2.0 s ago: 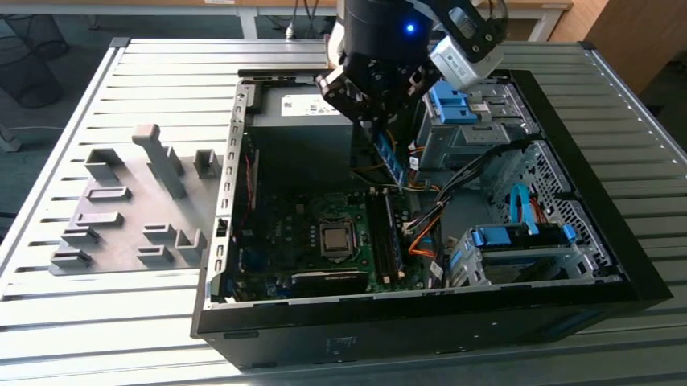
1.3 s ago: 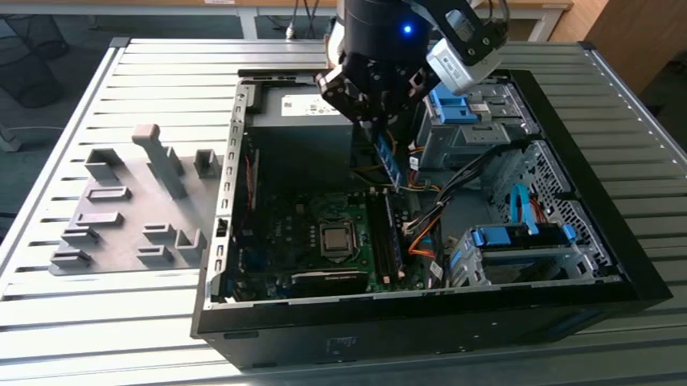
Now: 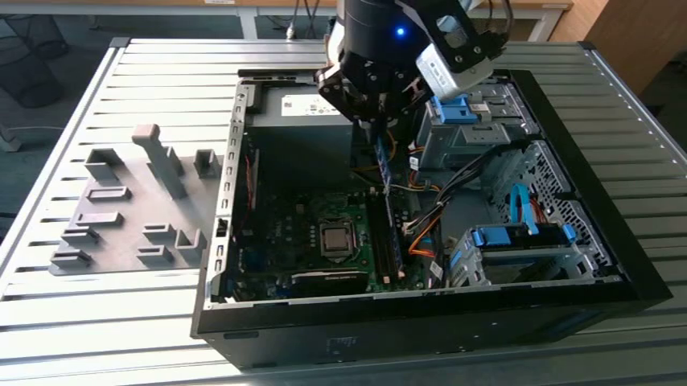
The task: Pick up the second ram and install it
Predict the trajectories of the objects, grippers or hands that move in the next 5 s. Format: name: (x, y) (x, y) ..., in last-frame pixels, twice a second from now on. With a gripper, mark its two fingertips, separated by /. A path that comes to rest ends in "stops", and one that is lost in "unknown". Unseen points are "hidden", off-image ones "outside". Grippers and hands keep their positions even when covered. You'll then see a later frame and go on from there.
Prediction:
blue RAM stick: (381, 158) (380, 160) (379, 163) (379, 168) (379, 172) (380, 174) (380, 174) (380, 175) (381, 179) stops
gripper: (377, 143)/(373, 144) (377, 145)/(373, 145) (376, 148)/(373, 148) (376, 152)/(373, 152) (376, 155)/(373, 155) (377, 155)/(374, 155) (377, 155)/(374, 156) (377, 156)/(374, 156) (377, 160)/(374, 160) (378, 164)/(375, 164) (375, 165)/(372, 165)

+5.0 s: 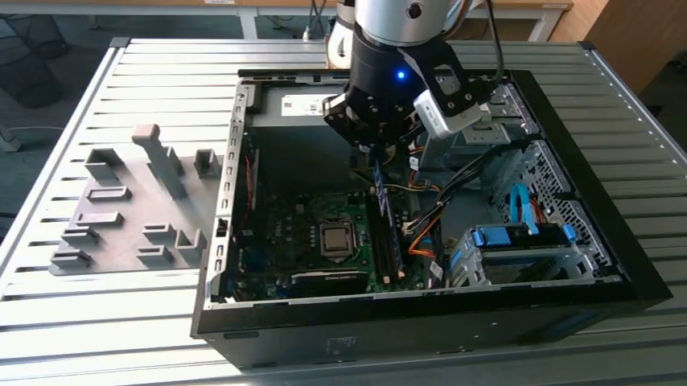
blue RAM stick: (380, 183) (379, 186) (378, 188) (379, 193) (381, 197) (383, 201) (383, 205) (383, 208) (384, 212) (384, 215) (384, 219)
gripper: (375, 165)/(372, 165) (375, 165)/(372, 165) (373, 168)/(370, 168) (373, 175)/(370, 175) (376, 180)/(373, 180) (378, 183)/(375, 183) (378, 187)/(375, 187) (378, 188)/(375, 188) (379, 191)/(376, 191) (379, 197)/(377, 197) (379, 204)/(376, 204)

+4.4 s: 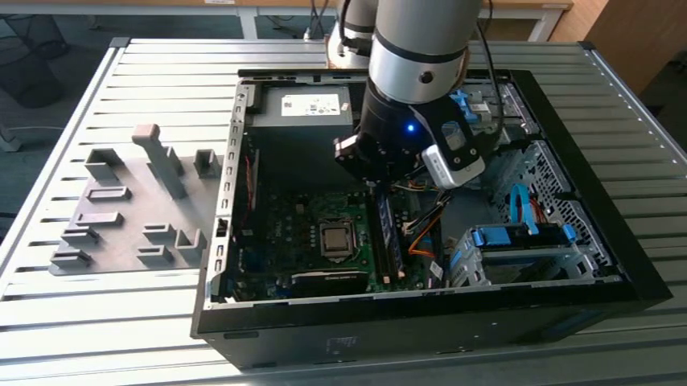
blue RAM stick: (384, 214) (384, 218) (383, 222) (383, 226) (382, 230) (383, 230) (383, 230) (384, 232) (384, 235) stops
gripper: (380, 196)/(377, 196) (379, 203)/(376, 203) (379, 208)/(376, 208) (378, 212)/(375, 212) (378, 212)/(375, 212) (378, 212)/(375, 212) (379, 212)/(376, 212) (378, 214)/(376, 214) (380, 218)/(377, 218) (381, 222)/(379, 222) (381, 224)/(379, 224)

